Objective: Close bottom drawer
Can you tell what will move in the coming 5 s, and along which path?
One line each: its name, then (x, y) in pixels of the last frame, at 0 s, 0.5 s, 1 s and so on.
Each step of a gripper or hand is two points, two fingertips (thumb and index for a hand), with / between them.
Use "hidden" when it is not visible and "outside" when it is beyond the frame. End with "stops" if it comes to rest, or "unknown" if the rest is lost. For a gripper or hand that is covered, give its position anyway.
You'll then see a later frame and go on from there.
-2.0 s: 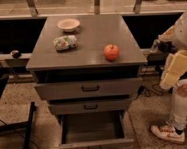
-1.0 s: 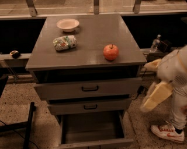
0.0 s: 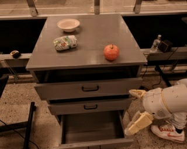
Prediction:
white gripper with yellow fingers: (129, 91)/(126, 133) (122, 97)/(117, 135) (118, 103)/(114, 140) (115, 107)/(111, 144) (113, 111)/(108, 147) (112, 115)/(105, 148) (116, 116)/(107, 147) (116, 118)/(108, 146) (115, 125)/(110, 142) (113, 132)/(113, 138) (112, 135)/(113, 136)
person's hand: outside outside (177, 100)/(175, 103) (178, 106)/(179, 111) (179, 108)/(180, 113) (178, 106)/(179, 112) stops

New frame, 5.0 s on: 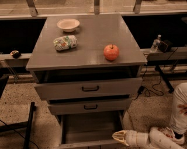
grey drawer with black handle: (93, 132) (93, 132) (93, 132) (93, 132) (93, 132) (93, 131) (92, 129) (92, 124) (92, 122) (91, 119) (91, 114)
white gripper with yellow fingers: (112, 135)/(113, 136) (114, 142)/(115, 143) (115, 148)/(115, 148) (116, 148)/(116, 148) (116, 148)/(117, 148) (112, 147)/(112, 148) (111, 142)/(110, 143) (110, 137)/(109, 138) (108, 134)/(107, 135) (106, 128)/(105, 130) (105, 121)/(104, 122)

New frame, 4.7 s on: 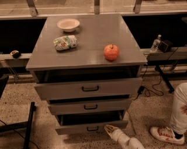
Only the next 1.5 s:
grey drawer with black handle: (91, 117) (91, 112) (91, 110) (91, 110)
white gripper with yellow fingers: (105, 126)/(105, 127) (105, 119)/(104, 120) (105, 116)/(104, 118) (108, 118)/(107, 119)

